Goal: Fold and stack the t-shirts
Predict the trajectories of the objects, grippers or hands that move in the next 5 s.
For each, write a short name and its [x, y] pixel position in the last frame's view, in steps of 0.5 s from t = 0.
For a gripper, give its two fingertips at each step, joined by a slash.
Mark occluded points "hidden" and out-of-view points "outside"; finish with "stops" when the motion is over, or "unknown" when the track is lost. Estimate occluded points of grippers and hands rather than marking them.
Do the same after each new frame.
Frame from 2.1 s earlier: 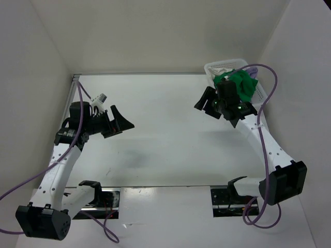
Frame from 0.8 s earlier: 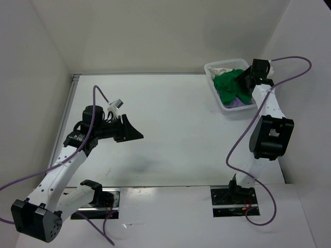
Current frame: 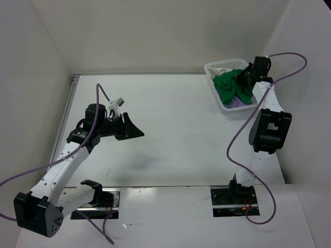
green t-shirt: [234, 86] [216, 98] [194, 113] [172, 128] [172, 128] [171, 128] [166, 125] [155, 116] [140, 103] [144, 124] [145, 119]
robot's left gripper: [140, 135]/[144, 134] [139, 117]/[143, 116] [130, 95]/[136, 94] [129, 116]/[137, 114] [141, 125]/[151, 123] [150, 128]/[159, 127] [158, 122]/[158, 122] [109, 78]/[109, 78] [99, 41]/[99, 41] [120, 74]/[123, 72] [116, 104]/[117, 104]
robot's right gripper: [234, 78]/[234, 78] [244, 37]/[244, 37] [195, 32]/[195, 32] [160, 80]/[164, 82] [181, 133]/[182, 133] [190, 151]/[196, 155] [190, 158]/[193, 160] [182, 120]/[182, 120] [195, 79]/[195, 79] [179, 91]/[180, 92] [191, 104]/[191, 104]

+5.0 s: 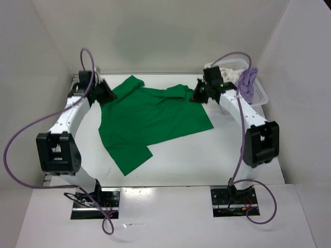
robot's left gripper: [116, 99]/[117, 98] [125, 150]/[126, 149] [125, 167]/[129, 162] [122, 175]/[125, 170] [125, 172]/[129, 168] [127, 166]/[127, 166] [124, 172]/[129, 165] [128, 171]/[131, 165] [129, 168]/[129, 168] [126, 165]/[126, 165] [127, 163]/[127, 163]
robot's right gripper: [190, 100]/[190, 100] [196, 118]/[196, 118] [196, 122]/[196, 122] [197, 121]/[197, 121] [198, 112]/[199, 112] [202, 118]/[206, 120] [202, 122]/[206, 125] [201, 122]/[206, 125] [200, 123]/[204, 126] [210, 127]/[214, 131] [211, 125]/[212, 128]

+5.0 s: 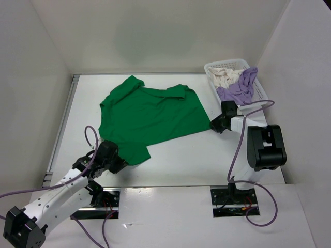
green t-shirt: [145, 119] [149, 111] [148, 112] [147, 114] [142, 82] [140, 65] [145, 102] [146, 109] [146, 109] [145, 106] [145, 105]
robot's left gripper: [127, 163]/[127, 163] [117, 132]/[117, 132] [67, 46]/[67, 46] [89, 44]/[89, 44] [76, 28]/[76, 28] [80, 55]/[80, 55] [98, 116]/[98, 116] [104, 133]/[104, 133] [103, 128]/[103, 128] [104, 112]/[104, 112] [101, 114]/[109, 108]
robot's right gripper: [211, 126]/[212, 127] [208, 113]/[208, 113] [246, 45]/[246, 45] [209, 43]/[209, 43] [204, 27]/[204, 27] [204, 58]/[204, 58] [203, 120]/[203, 120] [207, 129]/[207, 129] [203, 117]/[203, 117] [200, 108]/[200, 108] [198, 108]/[200, 109]

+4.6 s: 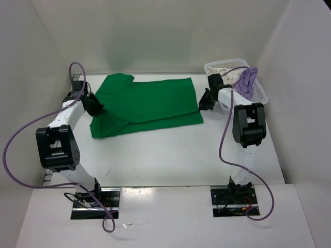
robot's left gripper: [105, 111]/[105, 111] [101, 111]/[108, 106] [104, 128]/[105, 128] [104, 133]/[107, 130] [100, 127]/[103, 124] [95, 122]/[100, 117] [107, 127]/[108, 127] [98, 140]/[104, 134] [99, 136]/[99, 136] [95, 144]/[99, 139] [111, 130]/[111, 130]
robot's right gripper: [199, 109]/[199, 109] [197, 107]/[201, 109] [201, 121]/[204, 123] [201, 120]/[201, 120] [205, 128]/[205, 128] [207, 128]/[211, 131] [194, 120]/[194, 120] [178, 129]/[180, 131] [179, 132]/[180, 133] [185, 146]/[185, 146] [180, 131]/[180, 131]

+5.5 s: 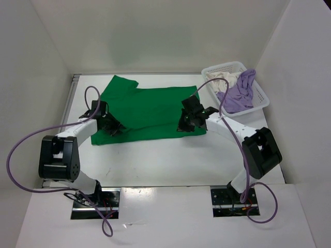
green t-shirt: [146, 112] [146, 112] [146, 112] [146, 112] [146, 112] [146, 112] [147, 113] [150, 120] [151, 125] stops
robot's left gripper: [122, 132]/[125, 128] [119, 135]/[121, 132] [120, 135]/[122, 132] [125, 122]/[125, 122] [131, 119]/[135, 114] [128, 129]/[129, 127] [128, 135]/[130, 134] [129, 151]/[131, 150] [130, 132]/[131, 131] [126, 90]/[127, 90] [115, 84]/[121, 81]
robot's right gripper: [177, 130]/[177, 130] [179, 134]/[179, 134] [178, 134]/[178, 134] [178, 134]/[178, 134] [178, 134]/[178, 134] [175, 132]/[175, 132] [173, 130]/[173, 130] [177, 141]/[177, 141] [177, 142]/[177, 142] [169, 117]/[169, 117] [166, 120]/[166, 120]

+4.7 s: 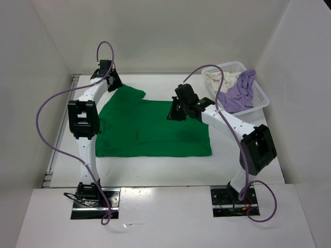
green t-shirt: [151, 126] [151, 126] [151, 126] [151, 126] [151, 126] [151, 126] [151, 126] [151, 126] [151, 127] [151, 130] [151, 134]
robot's left gripper: [116, 89]/[122, 86] [117, 86]/[124, 83] [119, 84]/[124, 83] [122, 83]/[122, 83] [123, 86]/[123, 86] [124, 85]/[124, 85] [123, 80]/[123, 80] [124, 87]/[124, 87] [120, 84]/[120, 84] [111, 99]/[111, 99] [103, 108]/[103, 108]
robot's right gripper: [168, 118]/[168, 118] [165, 121]/[165, 121] [165, 122]/[165, 122] [166, 116]/[167, 117] [192, 101]/[194, 102] [201, 96]/[205, 98] [204, 101]/[208, 102] [204, 102]/[204, 102] [206, 108]/[206, 108] [208, 112]/[208, 112] [209, 118]/[209, 118]

